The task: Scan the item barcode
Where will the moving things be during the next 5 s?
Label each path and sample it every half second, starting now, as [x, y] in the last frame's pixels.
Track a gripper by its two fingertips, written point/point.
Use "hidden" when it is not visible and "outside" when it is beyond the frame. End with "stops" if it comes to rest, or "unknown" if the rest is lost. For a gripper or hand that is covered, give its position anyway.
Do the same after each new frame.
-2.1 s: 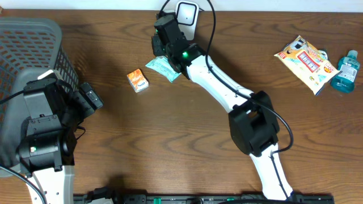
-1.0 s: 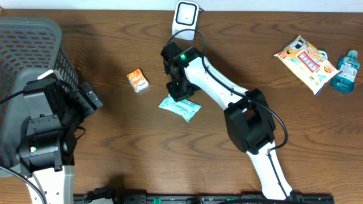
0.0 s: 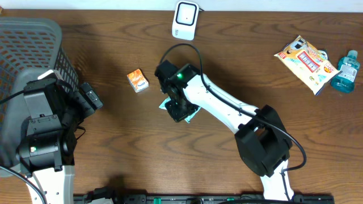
light teal wipes packet: [180, 107] [184, 107] [185, 107] [185, 107] [185, 107] [186, 106] [188, 98] [191, 91] [194, 68] [199, 54] [200, 63]
robot's right gripper: [181, 116]/[182, 116] [200, 97]/[203, 96] [192, 94]/[202, 92] [185, 106]/[206, 99] [184, 102]/[205, 99] [180, 101]/[194, 100] [184, 103]/[185, 103] [188, 94]/[188, 94] [197, 53]/[197, 53] [207, 42]/[207, 42] [207, 57]/[207, 57]

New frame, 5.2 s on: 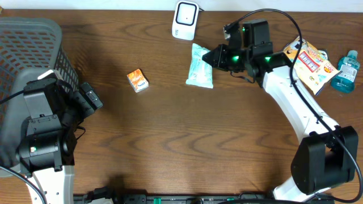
light teal wipes packet: [201, 66] [197, 71] [197, 69] [197, 69] [197, 70] [195, 71] [195, 72] [196, 73] stops
robot's right gripper: [203, 59]/[203, 59] [201, 64]/[201, 64] [200, 60]/[200, 60] [200, 60]/[200, 60] [200, 61]/[200, 61] [196, 63]/[196, 63] [197, 64]/[197, 64] stops

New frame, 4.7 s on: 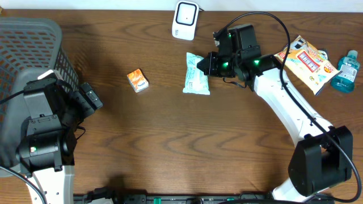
light teal wipes packet: [197, 74] [197, 74] [233, 80] [251, 90] [253, 97] [252, 97] [252, 97] hidden hidden [225, 86] [213, 93]
robot's right gripper: [199, 66]/[199, 66] [200, 65]/[200, 65] [237, 75]/[237, 75] [264, 76]/[264, 76] [235, 86]/[244, 84] [203, 86]/[217, 81] [228, 90]/[245, 84] [237, 95]/[254, 90] [251, 94]/[251, 93] [230, 86]/[230, 86] [197, 84]/[197, 84]

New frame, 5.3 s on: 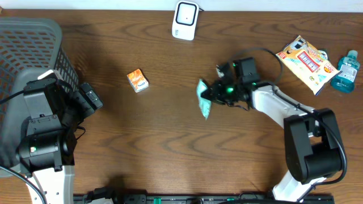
light teal wipes packet: [204, 99] [226, 99] [208, 96] [191, 92] [180, 95] [184, 95] [187, 96] [187, 96] [187, 95] [187, 88] [185, 47]
robot's right gripper: [203, 95]/[204, 96] [226, 94]/[230, 97] [225, 80]/[225, 80] [197, 83]/[197, 83] [180, 91]/[180, 91] [211, 86]/[214, 88] [196, 75]/[209, 74] [186, 89]/[200, 85] [186, 98]/[196, 96] [187, 89]/[187, 89] [187, 36]/[187, 36]

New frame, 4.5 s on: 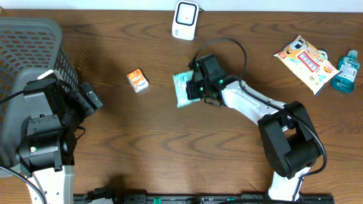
light teal wipes packet: [187, 88] [185, 47] [185, 13] [186, 10] [196, 10] [237, 20] [306, 45] [348, 74] [348, 99] [347, 111] [347, 111]
robot's right gripper: [187, 89]/[187, 89] [187, 36]/[187, 36] [185, 7]/[185, 7] [186, 13]/[186, 13] [197, 12]/[197, 12] [247, 20]/[247, 20] [321, 49]/[321, 49] [357, 76]/[357, 76] [357, 99]/[358, 100] [343, 95]/[345, 97] [318, 78]/[320, 81]

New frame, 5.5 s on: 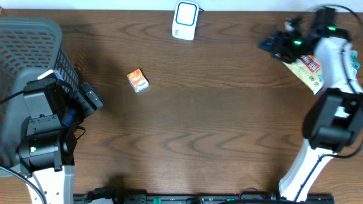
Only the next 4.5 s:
small orange tissue pack: [138, 80] [138, 80] [138, 80] [138, 80] [147, 82] [160, 84] hidden hidden hidden hidden
robot's right gripper: [257, 44]/[269, 52] [171, 43]/[191, 39] [139, 64]/[158, 58] [132, 79]/[145, 74] [145, 80]/[145, 80] [186, 82]/[186, 82] [186, 91]/[207, 81] [174, 100]/[186, 88] [182, 98]/[191, 88] [190, 90]/[190, 90]

